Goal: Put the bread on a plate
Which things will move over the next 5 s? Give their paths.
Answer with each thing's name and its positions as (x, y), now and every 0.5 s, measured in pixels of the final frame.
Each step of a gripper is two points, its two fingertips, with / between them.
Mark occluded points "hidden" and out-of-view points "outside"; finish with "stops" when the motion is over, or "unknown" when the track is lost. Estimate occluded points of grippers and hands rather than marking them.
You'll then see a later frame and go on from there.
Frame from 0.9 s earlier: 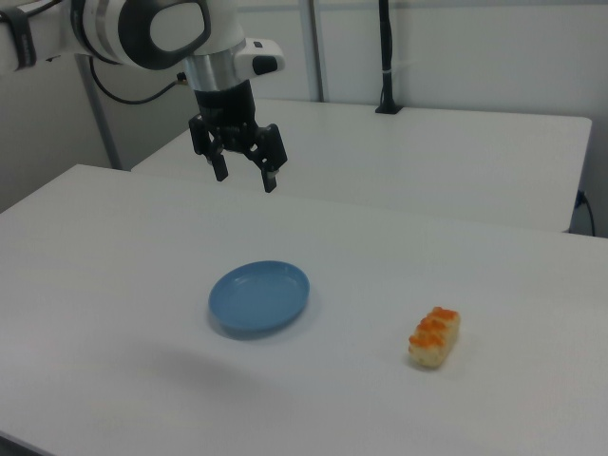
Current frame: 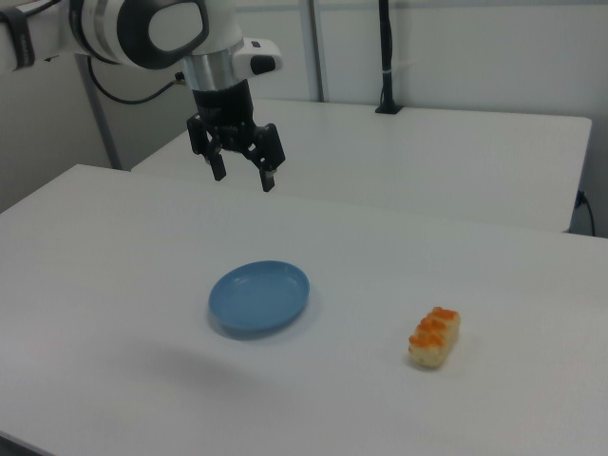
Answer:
bread with orange topping: (434, 336) (434, 336) (434, 336) (434, 336) (434, 336) (434, 336) (434, 336) (434, 336) (431, 330) (424, 319) (418, 308)
gripper: (268, 189)/(223, 179) (267, 188)/(223, 179) (268, 187)/(224, 177) (289, 194)/(245, 181) (316, 203)/(274, 185) (393, 262)/(347, 245) (455, 303)/(401, 296) (449, 334)/(398, 318) (456, 348)/(408, 329) (451, 351)/(409, 331) (440, 335)/(418, 324)

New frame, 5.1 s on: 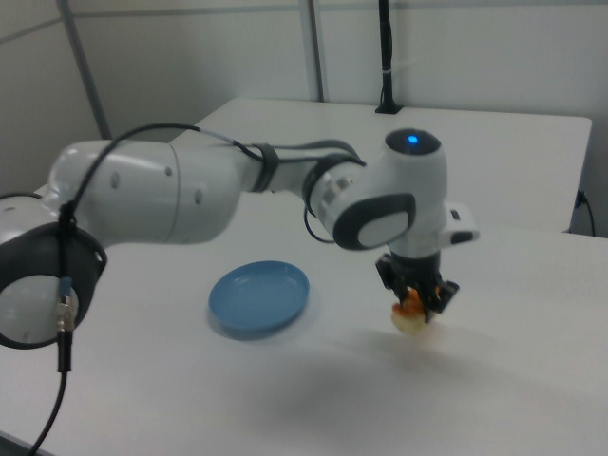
bread with orange topping: (417, 306) (339, 250) (277, 212) (272, 238) (268, 265) (264, 279) (261, 287) stops
gripper: (429, 321)/(407, 311) (353, 247)/(331, 237) (274, 222)/(255, 212) (260, 252)/(243, 243) (267, 277)/(252, 268) (267, 292)/(253, 283) (272, 293)/(245, 276) (274, 277)/(245, 260) (254, 214)/(217, 199) (247, 190)/(207, 176) (249, 189)/(204, 180)

